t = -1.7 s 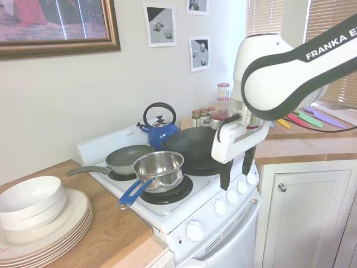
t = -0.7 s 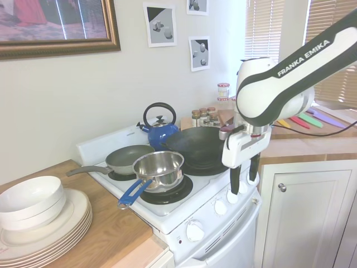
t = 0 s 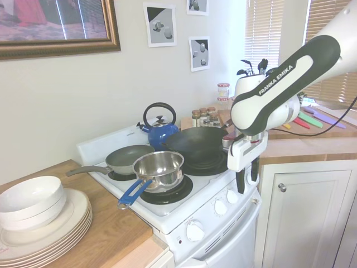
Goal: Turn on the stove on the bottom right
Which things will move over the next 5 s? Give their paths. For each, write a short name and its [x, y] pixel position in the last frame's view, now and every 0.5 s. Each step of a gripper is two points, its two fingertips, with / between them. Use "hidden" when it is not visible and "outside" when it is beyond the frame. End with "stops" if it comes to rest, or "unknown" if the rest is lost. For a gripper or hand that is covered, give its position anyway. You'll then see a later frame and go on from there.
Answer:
robot gripper: [242, 193]/[254, 181] [248, 185]/[256, 177] [254, 178]/[259, 174] [257, 177]/[260, 175] [257, 178]/[259, 176] [255, 178]/[258, 175] [255, 176]/[258, 173] [255, 173]/[258, 171] [254, 174]/[256, 172] [252, 177]/[255, 174] [249, 179]/[253, 176]

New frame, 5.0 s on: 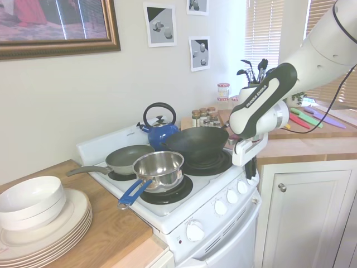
robot gripper: [249, 179]/[253, 176] [248, 176]/[251, 173] [248, 177]/[251, 174] [249, 182]/[251, 179] [249, 187]/[251, 184] [252, 191]/[254, 189] [253, 190]/[255, 187] [265, 187]/[267, 185] [269, 185]/[271, 183] [272, 192]/[274, 189] [271, 200]/[276, 195]

